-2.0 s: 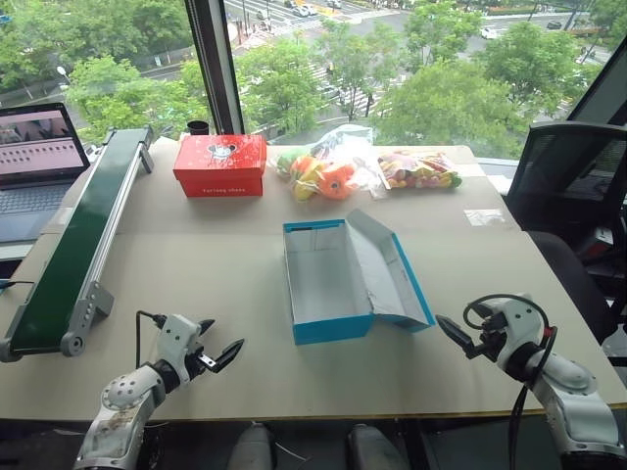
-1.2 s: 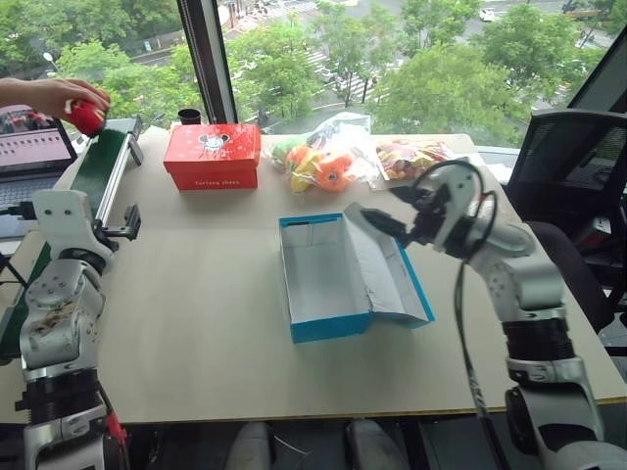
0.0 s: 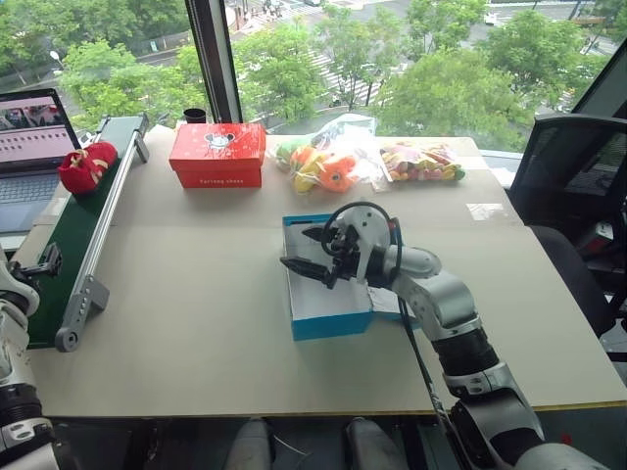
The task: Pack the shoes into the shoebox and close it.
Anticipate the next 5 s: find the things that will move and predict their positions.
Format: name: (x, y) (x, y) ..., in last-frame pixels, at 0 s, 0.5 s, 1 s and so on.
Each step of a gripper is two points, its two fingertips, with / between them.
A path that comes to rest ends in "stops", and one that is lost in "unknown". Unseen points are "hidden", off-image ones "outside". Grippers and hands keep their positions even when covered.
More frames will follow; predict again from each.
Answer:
red sneaker: (87, 167) (72, 198) (54, 236) (87, 221) (294, 115) (342, 117) (344, 117) (362, 118) (363, 120) (368, 107) (333, 238)
left gripper: (0, 247)/(55, 244) (8, 249)/(67, 247) (22, 262)/(71, 261) (59, 248)/(96, 242) (265, 139)/(293, 145) (304, 140)/(342, 150) (306, 140)/(344, 149) (321, 141)/(359, 152) (322, 143)/(361, 153) (293, 130)/(335, 151) (235, 174)/(273, 201)
right gripper: (279, 258)/(301, 231) (277, 261)/(299, 233) (287, 265)/(310, 238) (294, 262)/(317, 236) (330, 159)/(348, 164) (376, 121)/(375, 151) (379, 108)/(378, 133) (389, 105)/(388, 127) (385, 108)/(388, 123) (386, 97)/(391, 110) (334, 224)/(340, 201)

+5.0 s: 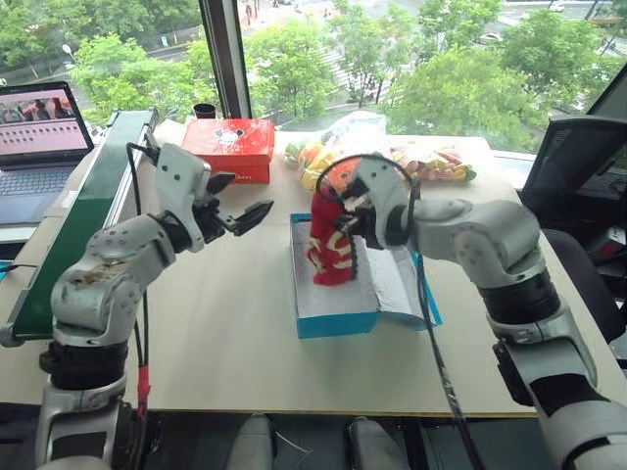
red sneaker: (333, 238) (362, 276) (356, 273) stops
red sneaker: hidden hidden hidden hidden (119, 128) (114, 146) (100, 170) (81, 197) (67, 221) (106, 214) (232, 167)
blue shoebox with hinged lid: (350, 276) (365, 282) stops
left gripper: (235, 174)/(273, 201) (247, 176)/(284, 201) (213, 182)/(251, 207) (98, 214)/(152, 220) (49, 239)/(105, 239) (41, 219)/(93, 217) (63, 196)/(111, 194) (59, 207)/(108, 205) (49, 231)/(95, 230) (91, 220)/(122, 220) (214, 168)/(238, 170)
right gripper: (334, 224)/(340, 201) (360, 267)/(355, 238) (349, 244)/(351, 215) (286, 245)/(308, 213) (264, 255)/(287, 226) (263, 250)/(288, 222) (264, 249)/(289, 221) (266, 249)/(291, 222) (269, 251)/(294, 222) (286, 230)/(307, 212) (321, 176)/(334, 186)

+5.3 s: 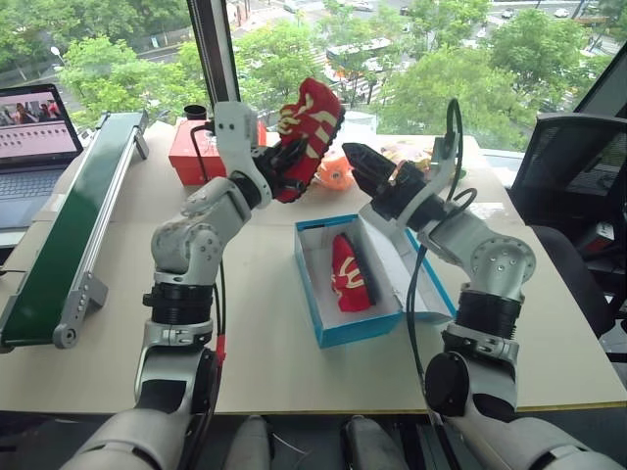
red sneaker: (309, 139) (334, 160) (342, 169) (340, 173) (332, 216) (322, 266) (323, 271) (325, 270) stops
left gripper: (288, 136)/(307, 140) (318, 157)/(335, 162) (328, 164)/(345, 170) (294, 162)/(317, 170) (243, 187)/(272, 201) (242, 207)/(269, 227) (240, 205)/(269, 224) (242, 207)/(271, 228) (263, 219)/(287, 245) (288, 220)/(304, 254) (286, 208)/(298, 248)
right gripper: (343, 144)/(351, 170) (346, 144)/(354, 169) (351, 145)/(357, 166) (349, 153)/(356, 164) (333, 195)/(342, 191) (320, 245)/(330, 235) (326, 251)/(333, 240) (324, 252)/(332, 235) (333, 234)/(345, 220) (389, 280)/(402, 276) (426, 330)/(436, 330)

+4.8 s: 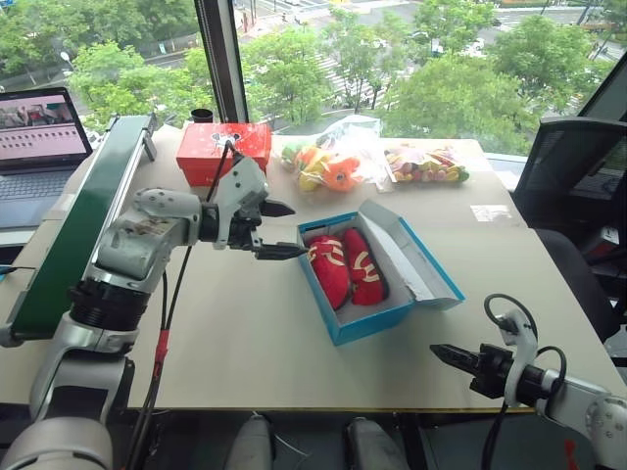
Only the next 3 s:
blue shoebox with hinged lid: (369, 274) (372, 269) (364, 269) (357, 273) stops
left gripper: (296, 211)/(309, 250) (273, 193)/(289, 234) (255, 189)/(274, 230) (252, 200)/(273, 239) (252, 213)/(274, 250) (242, 247)/(267, 278) (226, 294)/(259, 314)
right gripper: (430, 347)/(441, 346) (428, 299)/(437, 298) (388, 253)/(399, 251) (332, 242)/(343, 238) (318, 249)/(327, 242) (368, 269)/(386, 264) (447, 301)/(480, 299)

